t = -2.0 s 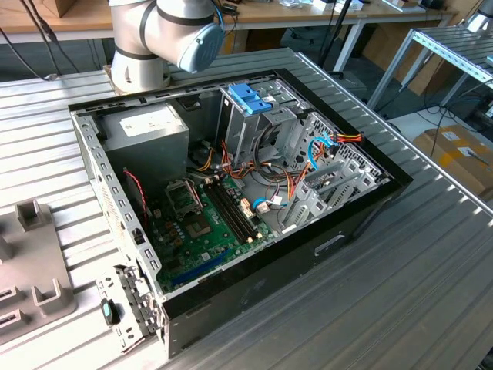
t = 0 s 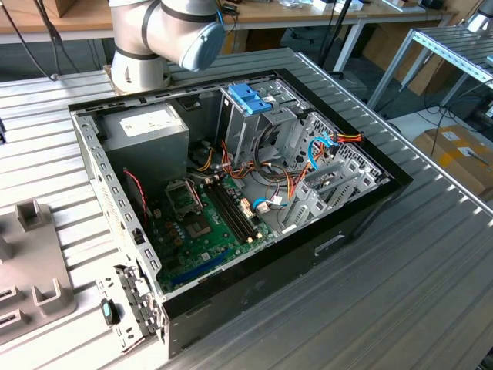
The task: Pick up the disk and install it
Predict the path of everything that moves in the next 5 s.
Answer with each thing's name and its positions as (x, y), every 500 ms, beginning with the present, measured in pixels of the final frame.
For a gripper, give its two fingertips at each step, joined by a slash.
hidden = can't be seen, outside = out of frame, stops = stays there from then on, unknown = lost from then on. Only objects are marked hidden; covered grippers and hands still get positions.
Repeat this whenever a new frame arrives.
hard disk in blue caddy: hidden hidden hidden hidden (4, 77) (10, 75) (18, 74) (28, 73) (41, 71) (56, 69) (70, 68)
gripper: outside outside outside outside outside outside outside/(1, 54) (13, 40)/(16, 52) (29, 39)/(33, 51) (47, 37)/(52, 49) (61, 36)/(66, 47)

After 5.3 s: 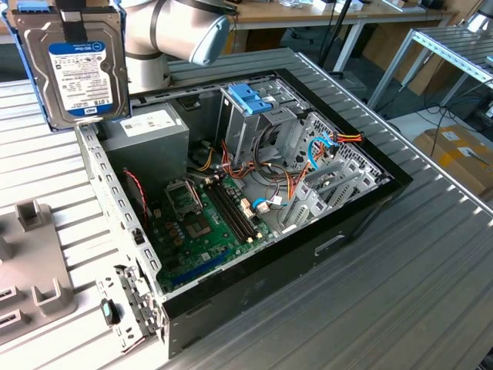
hard disk in blue caddy: (78, 67) (88, 66) (99, 65) (109, 64) (119, 63) (129, 62) (139, 61) (148, 60) (159, 58) (169, 57) (179, 56)
gripper: (74, 35)/(79, 46) (88, 34)/(93, 44) (98, 33)/(104, 43) (109, 32)/(115, 42) (121, 31)/(127, 41) (133, 30)/(139, 39) (140, 29)/(147, 39) (148, 29)/(155, 38) (161, 27)/(169, 37) (169, 27)/(177, 36) (180, 26)/(187, 34)

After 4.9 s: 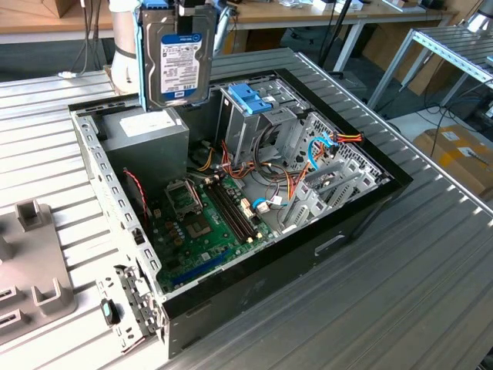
hard disk in blue caddy: (177, 56) (184, 55) (193, 54) (202, 53) (209, 52) (215, 51) (221, 51) (227, 50) (232, 49) (238, 48) (249, 47)
gripper: (178, 26)/(186, 35) (186, 25)/(194, 34) (194, 24)/(202, 33) (204, 23)/(213, 32) (211, 23)/(219, 31) (217, 22)/(226, 30) (223, 22)/(232, 30) (229, 21)/(238, 29) (234, 21)/(243, 28) (241, 20)/(250, 28) (254, 19)/(262, 26)

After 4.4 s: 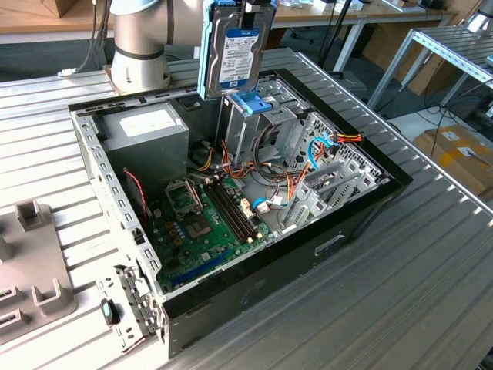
hard disk in blue caddy: (236, 49) (247, 48) (256, 47) (262, 46) (266, 46) (269, 47) (272, 47) (275, 48) (277, 50) (280, 52) (282, 54)
gripper: (239, 20)/(248, 28) (252, 19)/(260, 27) (260, 18)/(269, 26) (267, 18)/(276, 25) (274, 17)/(282, 24) (275, 17)/(284, 24) (277, 18)/(286, 25) (280, 21)/(289, 28) (283, 23)/(292, 30) (286, 25)/(296, 33) (289, 27)/(298, 35)

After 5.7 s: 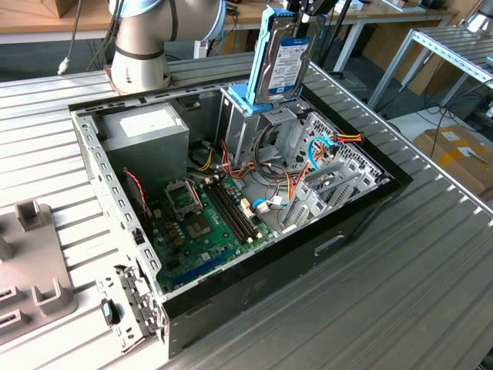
hard disk in blue caddy: (284, 55) (284, 55) (285, 56) (287, 58) (290, 61) (291, 62) (292, 63) (293, 64) (293, 65) (298, 69) (303, 73)
gripper: (290, 28)/(300, 36) (290, 28)/(300, 36) (291, 29)/(301, 37) (293, 31)/(303, 38) (296, 33)/(306, 41) (296, 33)/(306, 41) (296, 33)/(306, 41) (297, 33)/(306, 41) (300, 36)/(310, 44) (305, 40)/(315, 48) (311, 45)/(321, 53)

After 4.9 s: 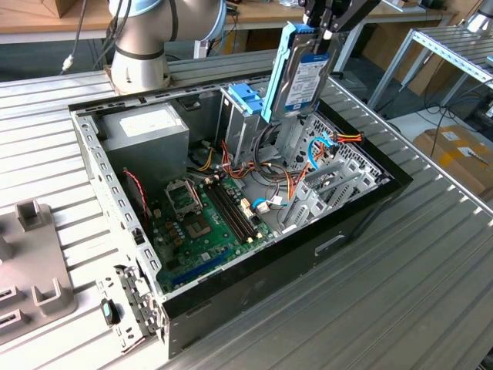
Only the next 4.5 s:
hard disk in blue caddy: (302, 72) (305, 76) (306, 76) (307, 74) (309, 73) (312, 76) (315, 79) (318, 81) (322, 86) (325, 89)
gripper: (310, 44)/(320, 52) (314, 47)/(325, 56) (314, 47)/(325, 56) (316, 43)/(327, 52) (318, 43)/(329, 52) (321, 46)/(332, 55) (324, 48)/(335, 57) (327, 50)/(338, 59) (333, 55)/(345, 64) (338, 59)/(350, 68)

